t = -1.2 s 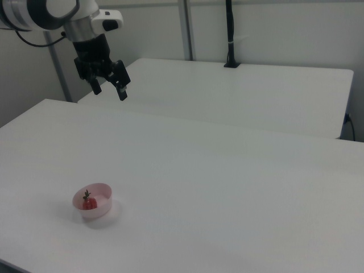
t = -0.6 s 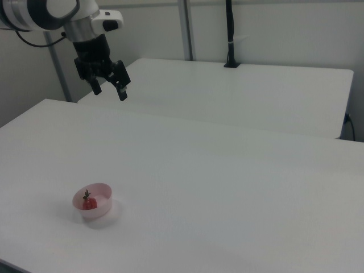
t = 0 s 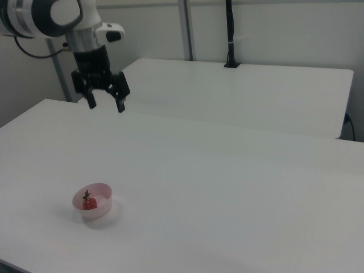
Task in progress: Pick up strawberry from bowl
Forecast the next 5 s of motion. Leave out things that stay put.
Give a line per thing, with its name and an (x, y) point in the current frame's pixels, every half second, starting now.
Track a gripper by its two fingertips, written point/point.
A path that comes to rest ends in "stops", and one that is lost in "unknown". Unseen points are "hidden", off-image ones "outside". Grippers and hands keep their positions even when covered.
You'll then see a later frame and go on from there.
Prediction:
red strawberry: (89, 202) (89, 202) (89, 202) (89, 202) (90, 202) (94, 199) (97, 197) (102, 192) (115, 186) (140, 222) (149, 235)
gripper: (121, 112)/(95, 109) (107, 155)/(83, 153) (109, 180)/(85, 180) (107, 186)/(79, 193) (101, 195)/(83, 201) (102, 201)/(84, 207) (102, 203)/(90, 206) (110, 188)/(98, 191) (123, 185)/(110, 187) (156, 226)/(143, 224) (165, 235)/(142, 231)

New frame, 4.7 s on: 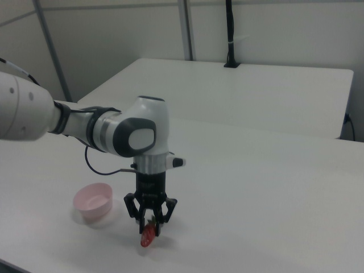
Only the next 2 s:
gripper: (158, 234)/(145, 232) (169, 224)/(140, 219) (142, 154)/(113, 148) (109, 116)/(87, 111) (126, 106)/(101, 102)

